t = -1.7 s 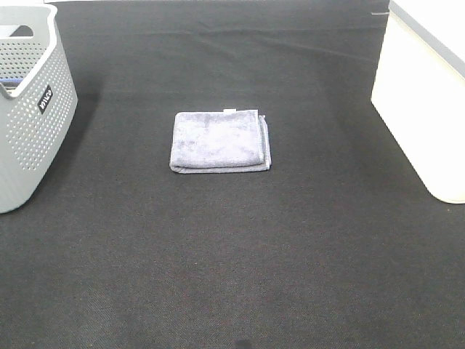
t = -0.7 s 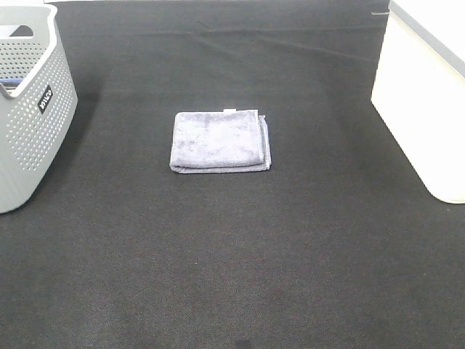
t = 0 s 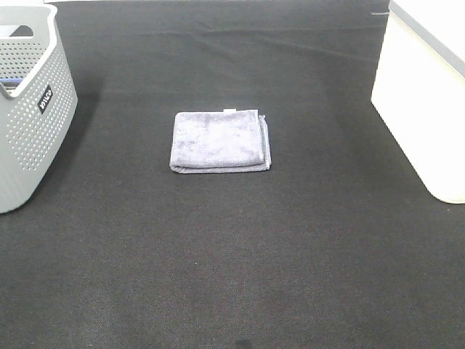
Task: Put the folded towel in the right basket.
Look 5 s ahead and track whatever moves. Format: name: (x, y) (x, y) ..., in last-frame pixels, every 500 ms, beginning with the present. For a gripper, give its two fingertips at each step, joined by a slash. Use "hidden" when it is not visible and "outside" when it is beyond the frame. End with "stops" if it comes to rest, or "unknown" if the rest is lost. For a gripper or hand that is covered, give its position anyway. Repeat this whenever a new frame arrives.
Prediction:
black robot gripper: outside outside outside outside outside outside outside outside outside (296, 57)/(344, 65) (270, 108)/(311, 118)

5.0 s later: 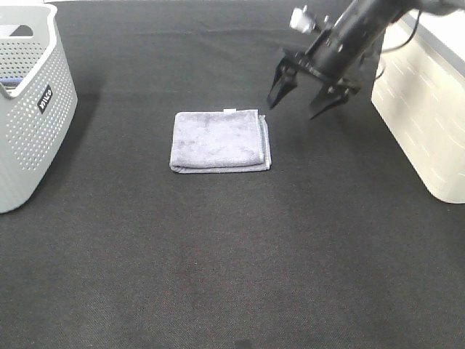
folded lavender towel: (220, 141) (220, 141) (220, 141) (220, 141) (220, 141) (233, 121) (304, 74) (380, 25) hidden hidden hidden
black robot gripper: (270, 108)/(311, 118) (259, 127)/(295, 140) (245, 129)/(280, 141) (235, 131)/(270, 141) (242, 137)/(256, 139) (248, 102)/(253, 100) outside outside outside outside outside

